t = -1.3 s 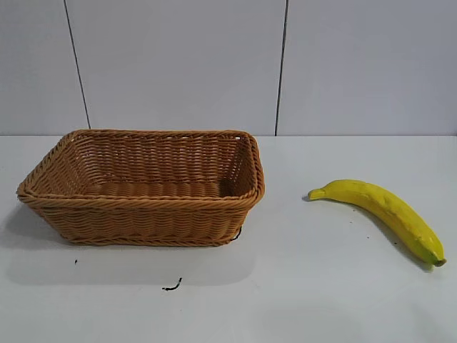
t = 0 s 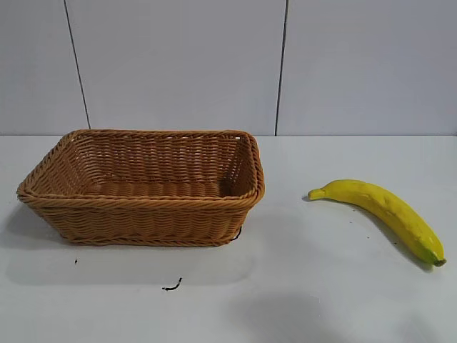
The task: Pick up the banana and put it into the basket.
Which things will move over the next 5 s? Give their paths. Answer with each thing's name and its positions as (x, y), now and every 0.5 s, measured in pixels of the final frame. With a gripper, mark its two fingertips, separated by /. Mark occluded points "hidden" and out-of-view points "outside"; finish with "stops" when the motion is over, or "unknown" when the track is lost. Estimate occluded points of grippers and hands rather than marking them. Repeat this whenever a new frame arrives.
yellow banana: (386, 212) (386, 212) (386, 212) (386, 212) (386, 212) (386, 212) (392, 212) (378, 136) (335, 91) (254, 115) (174, 139)
black robot gripper: outside (443, 139)/(456, 121) (402, 146)/(456, 126) (374, 197)/(428, 182) (365, 220)/(419, 206) (373, 223)/(412, 211) (386, 222)/(415, 210) (372, 146)/(401, 132) (329, 102)/(358, 88) (248, 128)/(276, 115) (168, 153)/(193, 143)

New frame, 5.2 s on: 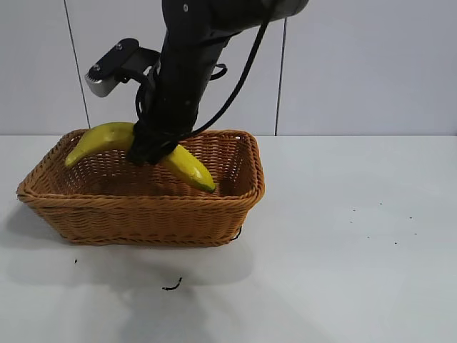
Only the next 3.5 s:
yellow banana: (141, 149) (148, 169) (153, 185) stops
black robot gripper: (136, 164)/(160, 154) (142, 132)/(181, 110) (175, 101)/(227, 74) (286, 75)/(345, 67) (369, 81)/(430, 79) (399, 132)/(452, 128) outside outside

